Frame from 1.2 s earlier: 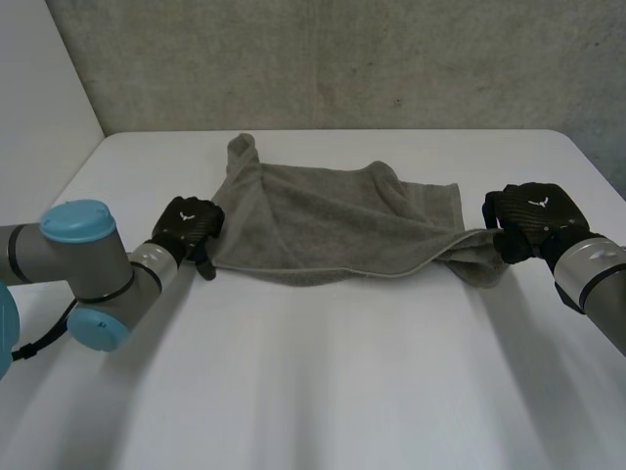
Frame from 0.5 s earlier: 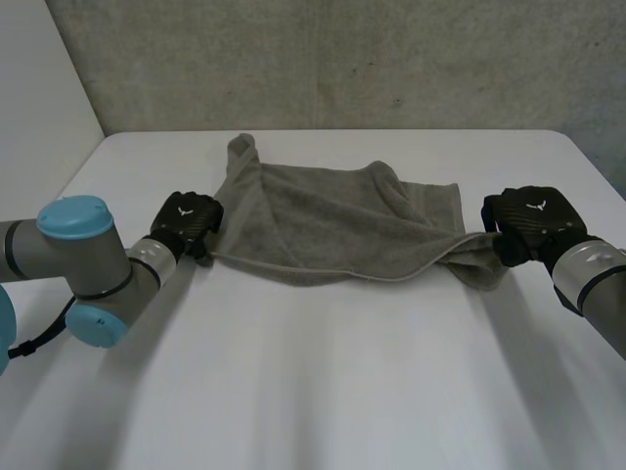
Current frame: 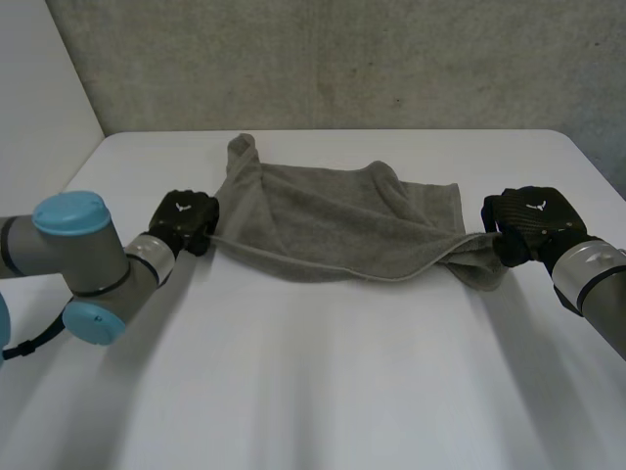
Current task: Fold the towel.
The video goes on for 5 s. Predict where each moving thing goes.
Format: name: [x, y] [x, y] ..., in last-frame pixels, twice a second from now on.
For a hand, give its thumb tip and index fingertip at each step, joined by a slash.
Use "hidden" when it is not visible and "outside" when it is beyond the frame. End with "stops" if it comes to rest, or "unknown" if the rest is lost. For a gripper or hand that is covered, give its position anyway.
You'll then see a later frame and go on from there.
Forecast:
grey towel: [339, 220] [356, 190] [353, 178] [314, 143] [306, 157] [328, 223] [334, 235] [336, 235] [337, 234] [334, 234] [330, 233]
left hand: [202, 249]/[211, 233] [159, 149]/[165, 134] [146, 93]/[150, 77] [145, 83]/[150, 67] [145, 118]/[152, 103] [155, 181]/[162, 167] [165, 189]/[172, 159] [175, 183]/[182, 133] [183, 183]/[189, 117] [184, 208]/[187, 139] [186, 233]/[184, 160]
right hand: [496, 244]/[490, 231] [541, 130]/[534, 113] [524, 72]/[513, 49] [488, 101]/[472, 79] [496, 145]/[476, 122] [515, 193]/[492, 169] [503, 191]/[480, 153] [485, 176]/[462, 122] [473, 173]/[451, 109] [488, 216]/[468, 169] [504, 260]/[486, 229]

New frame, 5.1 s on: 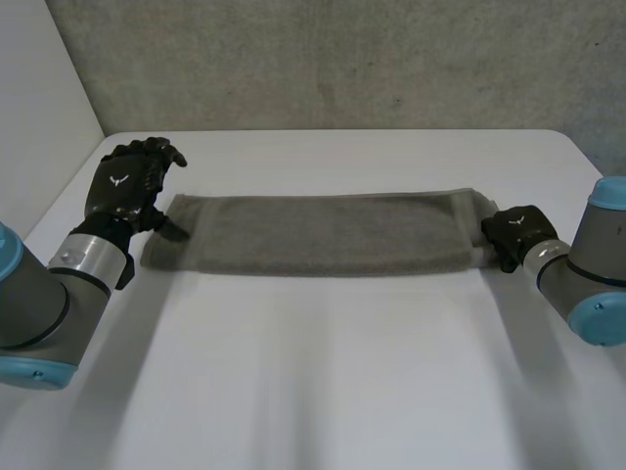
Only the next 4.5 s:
grey towel: [330, 233] [402, 243] [401, 247] [360, 250] [352, 251] [340, 251] [326, 251] [311, 252] stops
left hand: [186, 238]/[184, 164] [184, 237]/[182, 163] [186, 239]/[183, 164] [188, 242]/[186, 168] [193, 245]/[193, 171] [215, 241]/[217, 168] [240, 235]/[244, 163] [266, 229]/[271, 159] [255, 215]/[264, 143] [240, 202]/[250, 128]
right hand: [507, 268]/[489, 241] outside [401, 188]/[379, 162] [351, 204]/[332, 177] [433, 281]/[413, 238] [433, 288]/[415, 235] [403, 276]/[388, 214] [373, 263]/[360, 192] [377, 218]/[370, 137] [387, 176]/[385, 85]

